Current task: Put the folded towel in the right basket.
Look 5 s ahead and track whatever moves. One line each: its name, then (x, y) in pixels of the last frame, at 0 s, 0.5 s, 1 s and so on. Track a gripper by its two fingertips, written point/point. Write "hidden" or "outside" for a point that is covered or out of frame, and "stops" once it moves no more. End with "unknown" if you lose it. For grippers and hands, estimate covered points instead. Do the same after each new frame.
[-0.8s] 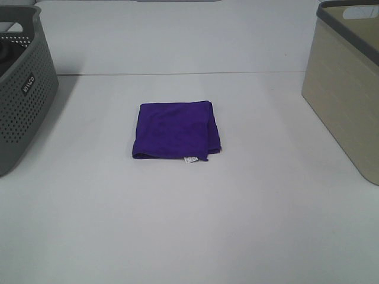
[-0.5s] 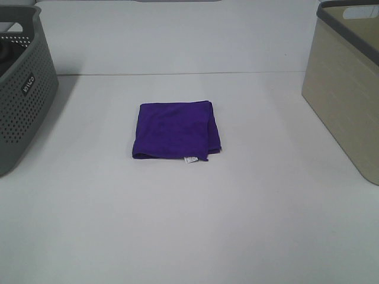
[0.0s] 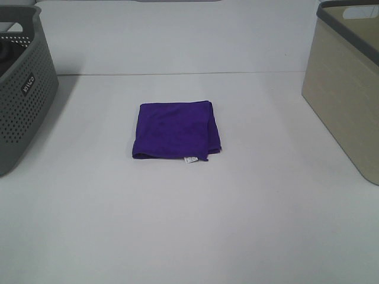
black robot gripper: outside outside outside outside outside outside outside outside (211, 85)/(255, 101) (205, 97)/(245, 113) (198, 111)/(234, 126)

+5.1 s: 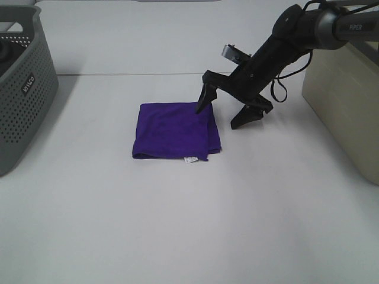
folded purple towel: (176, 130) (143, 136) (126, 144) (216, 20) hidden (375, 30) hidden hidden hidden hidden hidden
black robot gripper: (197, 113)/(233, 128) (163, 129)/(179, 130) (147, 138)/(157, 135) outside outside outside outside outside outside outside outside

